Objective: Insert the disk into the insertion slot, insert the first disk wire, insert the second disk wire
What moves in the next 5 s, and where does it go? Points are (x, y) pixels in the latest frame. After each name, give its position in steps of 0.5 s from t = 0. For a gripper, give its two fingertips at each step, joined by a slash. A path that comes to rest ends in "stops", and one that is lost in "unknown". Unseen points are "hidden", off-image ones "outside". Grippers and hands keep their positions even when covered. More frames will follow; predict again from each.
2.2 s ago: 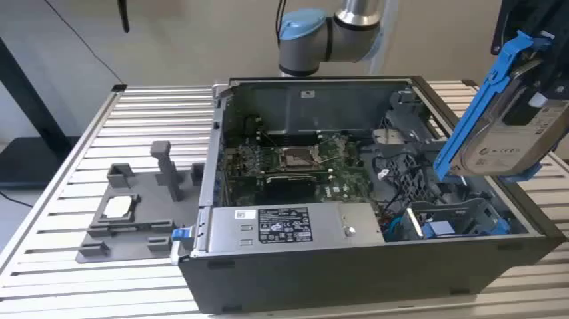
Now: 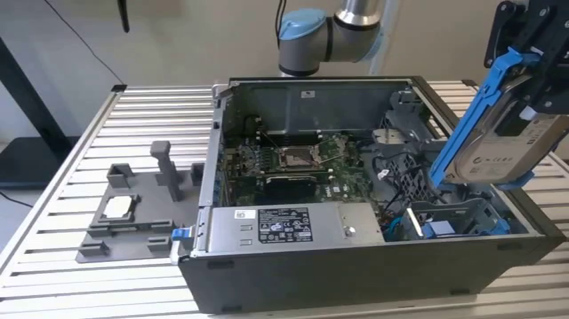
hard disk in blue caddy: (515, 128) (511, 135) (507, 142) (503, 148) (499, 153) (496, 158) (492, 163) (489, 167) (486, 171) (482, 176) (478, 181)
gripper: (489, 121)/(503, 134) (487, 127)/(500, 140) (484, 133)/(497, 147) (482, 139)/(494, 153) (478, 145)/(491, 159) (475, 149)/(487, 163) (473, 151)/(484, 165) (470, 155)/(481, 169) (467, 159)/(478, 173) (463, 164)/(474, 178) (460, 169)/(470, 183)

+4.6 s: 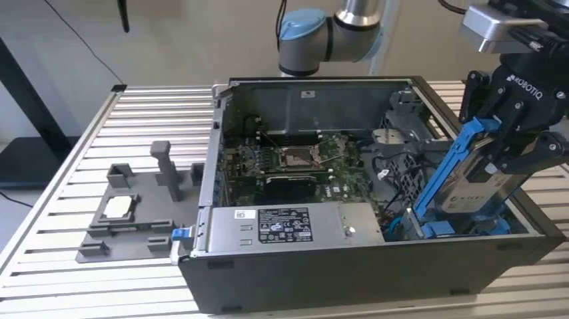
hard disk in blue caddy: (481, 177) (477, 182) (474, 187) (470, 192) (468, 196) (466, 199) (465, 200) (465, 200) (457, 211) (447, 225) (437, 239)
gripper: (463, 165)/(473, 179) (459, 170)/(469, 184) (456, 174)/(465, 188) (453, 179)/(462, 193) (450, 182)/(459, 196) (448, 185)/(457, 199) (447, 187)/(456, 201) (447, 187)/(456, 201) (446, 185)/(458, 203) (444, 181)/(461, 207) (445, 178)/(463, 204)

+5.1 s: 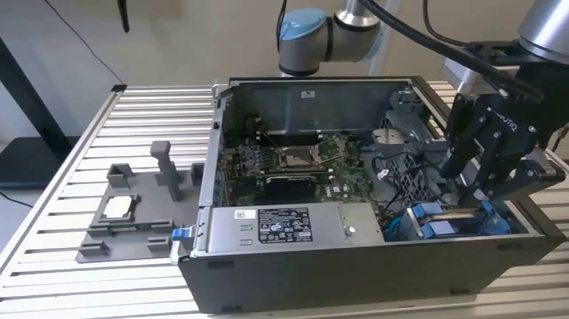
gripper: (446, 176)/(464, 202) (452, 169)/(470, 195) (456, 163)/(475, 189) (460, 160)/(480, 185) (460, 154)/(479, 178) (457, 146)/(475, 170) (456, 142)/(473, 164) (455, 144)/(473, 166) stops

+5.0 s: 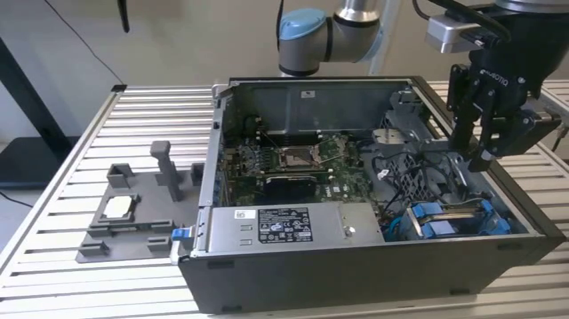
gripper: (455, 148)/(474, 169) (456, 149)/(474, 169) (459, 154)/(469, 165) (461, 156)/(467, 163) (462, 157)/(466, 162) (462, 157)/(466, 162) (462, 157)/(467, 162) (464, 161)/(468, 165) (465, 166)/(469, 171) (468, 173)/(472, 178) (469, 178)/(473, 183)

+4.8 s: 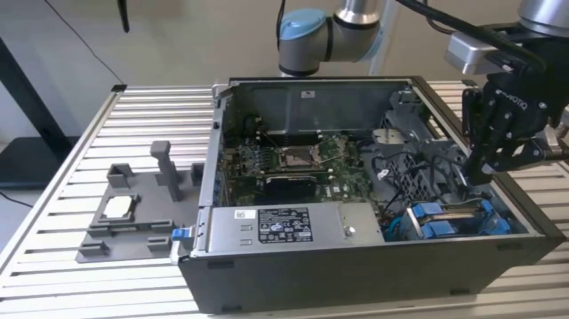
gripper: (469, 176)/(473, 181) (469, 181)/(473, 187) (469, 187)/(474, 193) (470, 194)/(474, 199) (471, 199)/(476, 205) (470, 194)/(474, 200) (467, 189)/(471, 195) (466, 186)/(469, 192) (464, 186)/(467, 192) stops

